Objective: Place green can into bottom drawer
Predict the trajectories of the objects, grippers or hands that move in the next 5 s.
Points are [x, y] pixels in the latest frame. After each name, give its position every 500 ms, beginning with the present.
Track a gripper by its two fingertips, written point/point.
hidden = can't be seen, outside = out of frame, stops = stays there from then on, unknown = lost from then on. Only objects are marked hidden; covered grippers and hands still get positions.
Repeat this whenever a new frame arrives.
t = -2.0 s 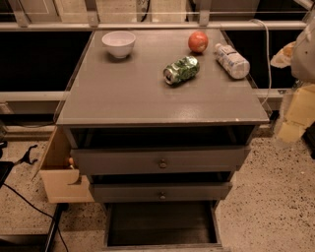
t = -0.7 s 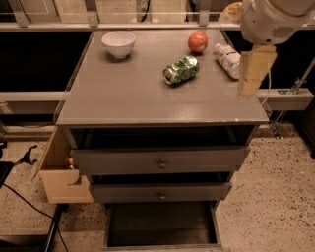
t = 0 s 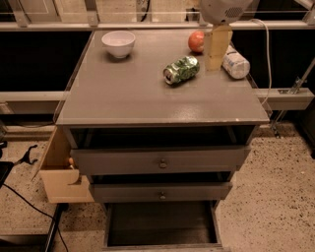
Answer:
gripper with yellow fingers: [211, 72]/[187, 1] [212, 70]/[184, 2] [211, 68]/[181, 5] [209, 69]/[178, 12] [206, 73]/[178, 20] [202, 77]/[176, 25] [198, 80]/[174, 30] [196, 83]/[173, 35] [195, 87]/[173, 39] [192, 86]/[174, 45] [185, 80]/[176, 57]

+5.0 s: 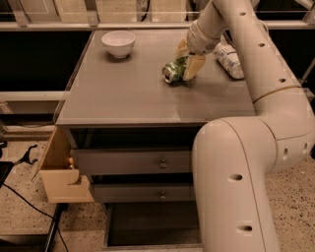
green can: [180, 69] [179, 68] [179, 68] [179, 61] [182, 54] [184, 53] [181, 68] [184, 67] [191, 73] [200, 83] [204, 100]
gripper with yellow fingers: [185, 80]/[176, 57] [183, 78]/[176, 58] [183, 78]/[176, 58] [182, 71]/[176, 51] [185, 65]/[180, 41] [186, 66]/[183, 39] [182, 81]/[180, 54] [185, 81]/[183, 53] [192, 88]/[191, 58] [200, 98]/[201, 66] [203, 117]/[205, 82]

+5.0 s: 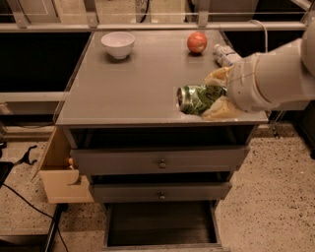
green can: [204, 100] [201, 121] [198, 130] [195, 138] [197, 159] [197, 179] [191, 193] [191, 190] [193, 189] stops
gripper with yellow fingers: [203, 117]/[205, 82] [198, 140]/[203, 102] [195, 149]/[200, 109] [194, 157]/[195, 119] [196, 178]/[197, 142] [195, 196]/[197, 163] [189, 210]/[192, 178] [190, 206]/[193, 175] [192, 204]/[194, 174] [193, 203]/[196, 175] [194, 204]/[197, 177]

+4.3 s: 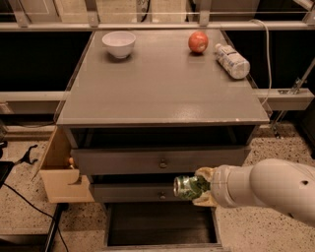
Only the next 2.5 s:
gripper with yellow fingers: [193, 202]/[195, 174] [193, 203]/[196, 176] [194, 205]/[197, 179] stops

